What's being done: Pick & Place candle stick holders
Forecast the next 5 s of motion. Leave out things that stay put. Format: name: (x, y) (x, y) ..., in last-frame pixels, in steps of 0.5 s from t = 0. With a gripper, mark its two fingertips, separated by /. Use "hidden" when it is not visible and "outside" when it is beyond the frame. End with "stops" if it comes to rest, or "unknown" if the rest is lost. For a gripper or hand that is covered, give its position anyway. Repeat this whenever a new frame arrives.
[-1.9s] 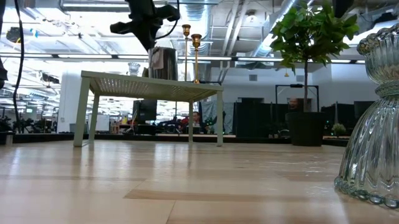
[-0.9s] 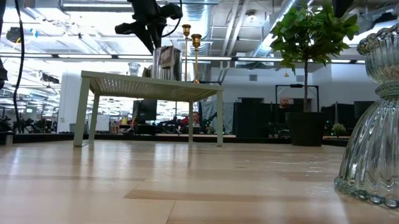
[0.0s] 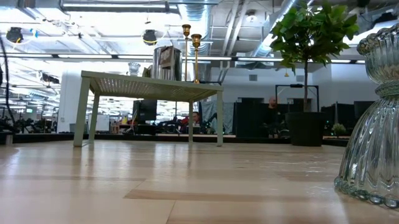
clear glass candlestick holder: hidden hidden hidden hidden hidden hidden (271, 124) (218, 115) (168, 116) (150, 120) (148, 121)
right gripper: (360, 6)/(365, 5) (358, 32)/(365, 31) (374, 72)/(387, 70) (386, 90)/(397, 89) (355, 96)/(367, 96) (314, 99)/(328, 99) (273, 102)/(288, 101) (219, 90)/(227, 90) (170, 90)/(175, 92) (148, 96)/(153, 98) (141, 98)/(146, 100)

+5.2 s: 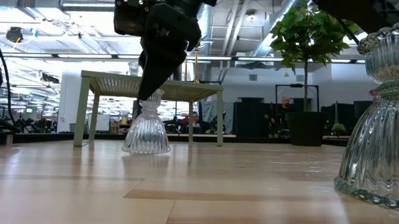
clear glass candlestick holder: (147, 122) (143, 123) (139, 123) (137, 124) (137, 124) (137, 124) (137, 124) (137, 124) (137, 124) (136, 123) (144, 91)
left gripper: outside outside outside outside (131, 40)/(137, 34) (139, 66)/(148, 62) (133, 78)/(146, 76) (128, 85)/(141, 82) (126, 93)/(138, 91) (127, 96)/(138, 94) (138, 67)/(146, 64)

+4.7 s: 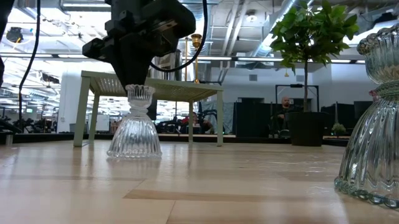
clear glass candlestick holder: (136, 122) (149, 70) (137, 39) (130, 38) (132, 53) (139, 61) stops
left gripper: (128, 95)/(138, 94) (144, 48)/(152, 45) (128, 21)/(133, 18) (122, 21)/(126, 19) (127, 38)/(131, 35) (135, 48)/(138, 45) (136, 52)/(139, 49) (135, 52)/(139, 49) (133, 52)/(139, 49) stops

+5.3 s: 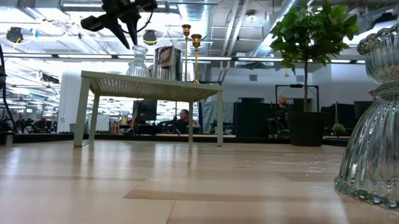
pink glass candlestick holder: (382, 126) (382, 126) (382, 126) (382, 126) (382, 126) (378, 126) (355, 105) (304, 35) (294, 10) (286, 5) (273, 5)
left gripper: (129, 49)/(136, 45) outside outside outside outside outside outside (178, 0)/(171, 0) (223, 0)/(214, 0) (260, 1)/(254, 0) (273, 3)/(268, 0)
right gripper: outside outside (368, 68)/(390, 67) (369, 87)/(390, 86) (370, 103)/(388, 102) (368, 106)/(379, 106) (350, 83)/(359, 83) (308, 16)/(315, 16) (300, 0)/(307, 0) (295, 0)/(302, 0) (284, 0)/(292, 0)

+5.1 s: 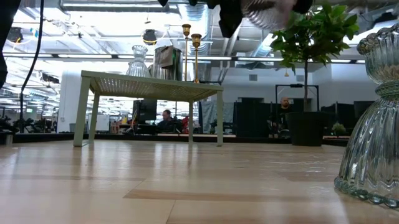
pink glass candlestick holder: (271, 6) (264, 7) (257, 7) (256, 17) hidden hidden hidden (111, 17) (103, 42) (105, 60) (105, 62)
left gripper: (274, 4)/(269, 0) (268, 3)/(265, 0) (262, 2)/(260, 0) (260, 11)/(258, 4) outside outside outside (122, 10)/(111, 5) (115, 36)/(104, 31) (117, 57)/(107, 52) (116, 58)/(106, 54)
right gripper: (282, 0)/(289, 0) (275, 0)/(283, 0) (268, 0)/(277, 0) (268, 0)/(282, 0) outside outside outside outside outside outside outside

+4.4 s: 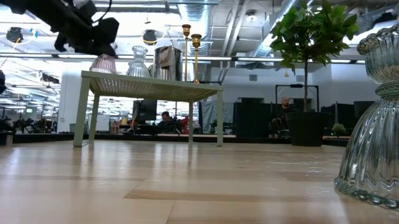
pink glass candlestick holder: (105, 60) (105, 62) (105, 64) (106, 66) (108, 71) (111, 73) stops
left gripper: (118, 57)/(107, 52) (116, 58)/(106, 53) (114, 59)/(105, 55) (115, 64)/(105, 60) (114, 69)/(105, 66) (117, 70)/(108, 68) (119, 72)/(108, 70) (120, 73)/(108, 71) (119, 74)/(107, 71) (113, 64)/(101, 62) (103, 39)/(93, 37)

